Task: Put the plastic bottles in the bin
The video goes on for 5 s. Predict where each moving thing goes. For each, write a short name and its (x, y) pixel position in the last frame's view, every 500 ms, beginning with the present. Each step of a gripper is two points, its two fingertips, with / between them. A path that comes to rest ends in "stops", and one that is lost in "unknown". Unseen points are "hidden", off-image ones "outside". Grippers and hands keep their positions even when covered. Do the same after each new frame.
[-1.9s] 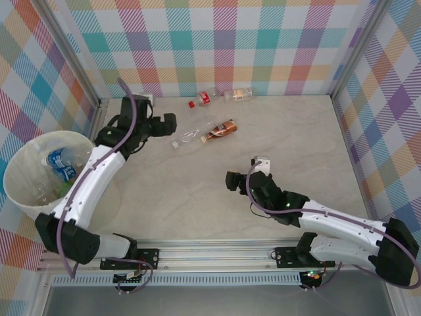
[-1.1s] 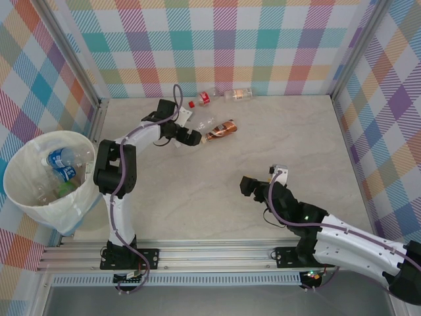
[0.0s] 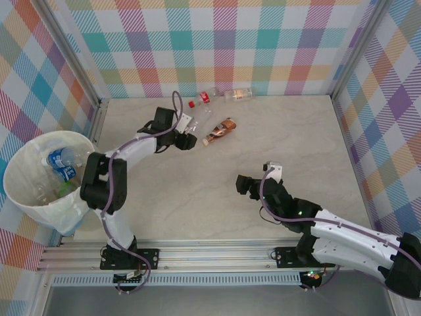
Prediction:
clear unlabelled plastic bottle: (198, 122) (156, 100) (74, 112) hidden hidden (53, 176) (56, 178) (56, 178) (56, 178) (56, 178) hidden
brown coffee bottle: (220, 130) (220, 130) (221, 131) (220, 130) (220, 130) (220, 130) hidden (205, 137) (184, 145) (172, 144) hidden
robot's left gripper: (184, 135)/(194, 140) (141, 116)/(157, 118) (70, 146)/(88, 141) (38, 161)/(71, 148) (82, 142)/(111, 130) (116, 136)/(139, 128) (145, 140)/(164, 132) (178, 143)/(193, 136) (186, 141)/(197, 135) (156, 124)/(168, 123) (68, 126)/(90, 122)
robot's right gripper: (242, 176)/(264, 177) (236, 169)/(259, 171) (232, 168)/(256, 169) (232, 166)/(255, 168) (213, 130)/(234, 136) (209, 129)/(226, 136) (215, 145)/(221, 146) (201, 154)/(207, 152) (186, 163)/(192, 159) (206, 153)/(224, 141) (233, 147)/(257, 147)

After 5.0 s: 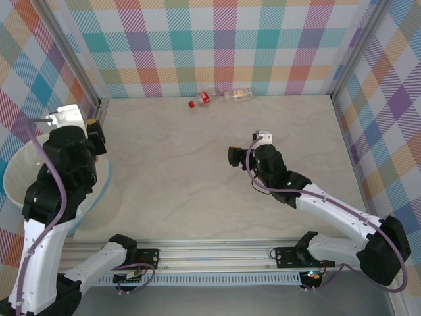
red-label cola bottle: (205, 97) (205, 97) (205, 97) (205, 97) (205, 97) (205, 97) (206, 97) (214, 101) (214, 105) (176, 100) (138, 95)
robot's left gripper: (69, 126)/(91, 121) (18, 157)/(40, 148) (31, 134)/(65, 123) (156, 99)/(180, 96) (185, 101)/(203, 101) (184, 100)/(200, 96) (193, 103)/(202, 99) (205, 108)/(208, 107) (206, 112)/(209, 111) (196, 97)/(201, 96) (174, 88)/(180, 89)
robot's right gripper: (233, 147)/(257, 147) (225, 144)/(249, 143) (223, 139)/(246, 138) (223, 122)/(244, 123) (234, 131)/(256, 132) (243, 135)/(266, 136) (243, 136)/(266, 137) (242, 138)/(264, 139) (240, 138)/(262, 139) (240, 136)/(262, 140) (246, 141)/(268, 146)

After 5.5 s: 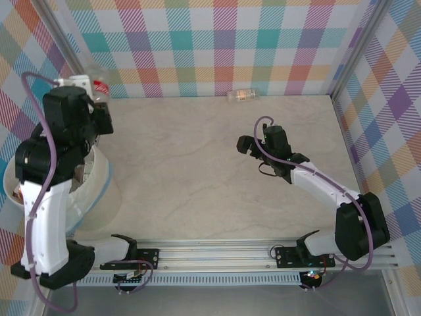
red-label cola bottle: (100, 90) (63, 134) (55, 166) (76, 175) (77, 175) stops
bottle with white and orange label: (243, 95) (243, 95) (243, 95) (243, 95) (243, 95) (243, 95) (242, 95) (234, 95) (223, 97) (217, 100) (216, 101)
robot's left gripper: (91, 107)/(100, 106) (50, 155)/(59, 152) (43, 172)/(66, 160) (54, 152)/(86, 135) (149, 105)/(174, 100) (177, 102)/(197, 97) (198, 99)/(213, 92) (208, 93)/(219, 86) (209, 98)/(220, 92) (205, 106)/(219, 101) (190, 108)/(207, 101)
robot's right gripper: (242, 141)/(262, 147) (241, 139)/(261, 144) (239, 132)/(261, 136) (243, 125)/(264, 129) (254, 101)/(272, 108) (254, 90)/(267, 99) (252, 86)/(262, 95) (236, 90)/(246, 96) (223, 100)/(232, 102) (215, 107)/(225, 108) (221, 95)/(233, 97)

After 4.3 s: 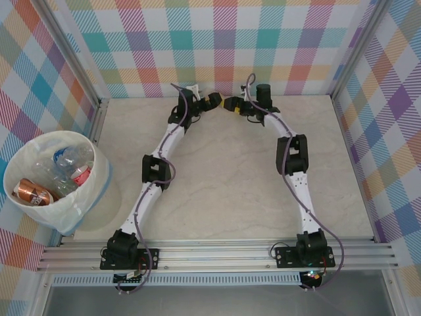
bottle with white and orange label: (218, 99) (217, 100) (216, 101) (214, 102) (220, 110) (226, 118) (230, 123) (231, 124) (227, 97) (150, 100) (96, 124)
robot's left gripper: (210, 101)/(221, 97) (194, 105)/(211, 98) (191, 107)/(208, 99) (191, 115)/(209, 109) (202, 112)/(219, 111) (206, 99)/(222, 101) (226, 121)/(239, 129) (224, 128)/(232, 135) (223, 112)/(232, 119) (151, 87)/(168, 93) (63, 158)/(83, 151)
robot's right gripper: (220, 104)/(228, 107) (220, 91)/(233, 91) (214, 103)/(224, 106) (212, 109)/(223, 111) (223, 112)/(238, 113) (235, 110)/(248, 118) (236, 112)/(247, 125) (244, 116)/(254, 131) (272, 117)/(287, 131) (284, 140)/(304, 152) (287, 145)/(307, 157)

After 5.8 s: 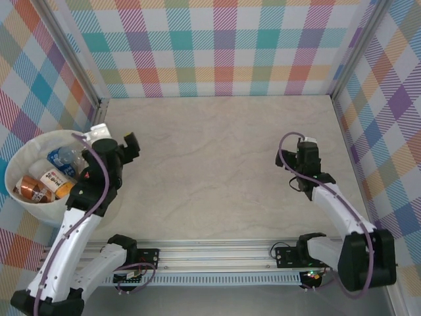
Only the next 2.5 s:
brown coffee bottle: (36, 191) (48, 192) (61, 192) (69, 193) stops
bottle with white and orange label: (53, 178) (61, 175) (69, 172) (74, 170) stops
robot's left gripper: (98, 146)/(127, 136) (120, 122)/(147, 119) (103, 131)/(130, 122) (92, 136)/(121, 126) (149, 134)/(173, 138) (131, 163)/(153, 162)
robot's right gripper: (284, 153)/(307, 159) (275, 153)/(297, 153) (275, 152)/(297, 150) stops

